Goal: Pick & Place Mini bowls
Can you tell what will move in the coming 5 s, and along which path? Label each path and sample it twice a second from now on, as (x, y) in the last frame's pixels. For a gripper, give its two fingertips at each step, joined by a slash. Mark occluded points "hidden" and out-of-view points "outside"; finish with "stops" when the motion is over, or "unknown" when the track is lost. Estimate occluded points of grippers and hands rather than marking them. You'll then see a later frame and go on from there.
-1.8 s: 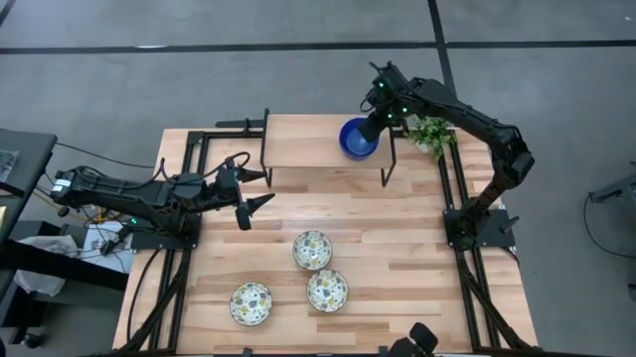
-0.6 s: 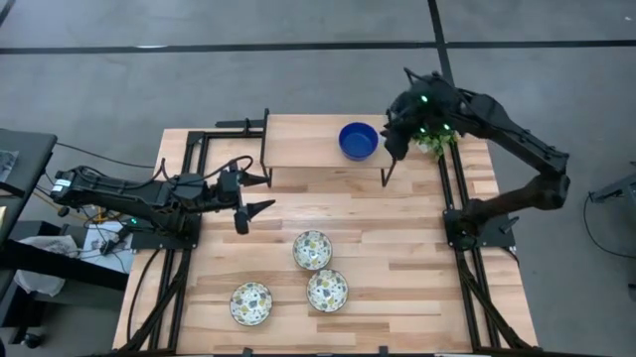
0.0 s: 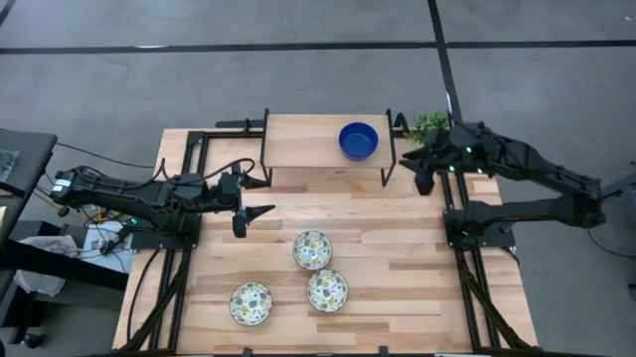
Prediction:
robot's left gripper: (273, 185)/(275, 206) (273, 185)/(275, 205) (273, 185)/(275, 205) (273, 184)/(275, 205) (273, 184)/(275, 205) (273, 185)/(275, 205) (273, 185)/(275, 206) (281, 189)/(283, 210) (277, 212)/(280, 231) (275, 225)/(278, 243) (288, 220)/(293, 237)
robot's right gripper: (399, 162)/(402, 156) (401, 177)/(402, 172) (410, 183)/(410, 178) (409, 186)/(408, 182) (403, 190)/(403, 186) (401, 196)/(400, 191) (402, 188)/(401, 184) stops

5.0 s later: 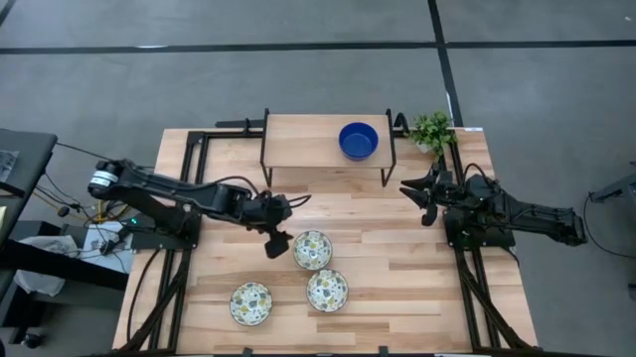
floral patterned bowl: (312, 250) (312, 250) (312, 250) (312, 250) (312, 250) (312, 250) (309, 247) (305, 246) (306, 234) (309, 212) (310, 162)
robot's left gripper: (288, 220)/(293, 237) (294, 218)/(302, 233) (294, 225)/(302, 240) (295, 224)/(303, 238) (295, 225)/(303, 240) (295, 228)/(302, 240) (297, 231)/(301, 237) (298, 232)/(299, 233) (299, 221)/(299, 221) (302, 203)/(302, 203) (302, 152)/(302, 152)

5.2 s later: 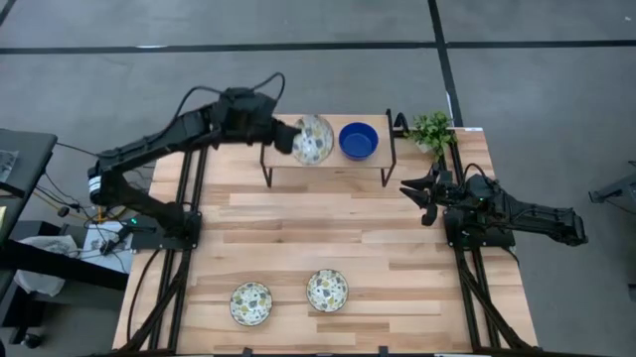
floral patterned bowl: (310, 140) (304, 122) (303, 118) (303, 129) (303, 136) stops
robot's left gripper: (300, 130)/(300, 130) (297, 107)/(297, 107) (289, 115)/(289, 115) (291, 127)/(291, 127) (291, 133)/(291, 133) (289, 133)/(291, 133) (287, 132)/(293, 134) (280, 121)/(290, 124) (277, 158)/(285, 165) (274, 222)/(275, 235) (258, 275)/(255, 290)

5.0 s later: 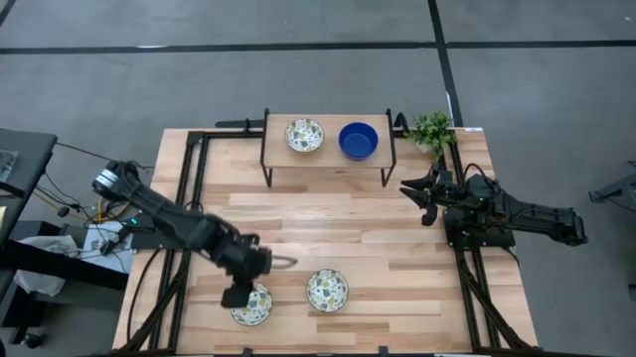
floral patterned bowl: (250, 303) (250, 303) (250, 303) (250, 303) (250, 303) (250, 303) (253, 301) (252, 297) (253, 285) (268, 253) (287, 215)
robot's left gripper: (258, 275)/(255, 290) (241, 302)/(234, 317) (240, 304)/(234, 319) (239, 307)/(231, 322) (240, 309)/(232, 323) (243, 307)/(235, 320) (242, 311)/(239, 317) (244, 313)/(243, 314) (245, 303)/(245, 304) (267, 272)/(267, 273) (292, 236)/(292, 236)

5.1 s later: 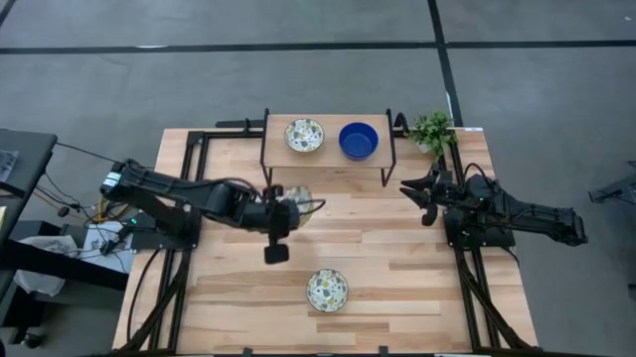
floral patterned bowl: (291, 207) (300, 171) (306, 143) (308, 128) (308, 117) (306, 123) (304, 125) hidden hidden hidden hidden
robot's left gripper: (297, 227)/(297, 227) (313, 191)/(313, 192) (313, 150)/(313, 151) (305, 124)/(305, 125) (313, 135)/(313, 135) (306, 136)/(306, 136) (303, 140)/(303, 140) (300, 144)/(300, 144) (303, 149)/(302, 149) stops

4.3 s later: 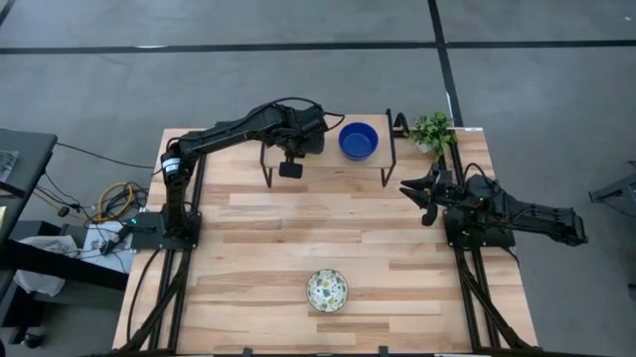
robot's left gripper: (302, 149)/(302, 149) (302, 150)/(302, 150) (303, 149)/(302, 150) (304, 145)/(302, 151) (305, 142)/(304, 151) (310, 137)/(309, 145) (309, 131)/(308, 139) (301, 127)/(302, 135) (293, 127)/(294, 135) stops

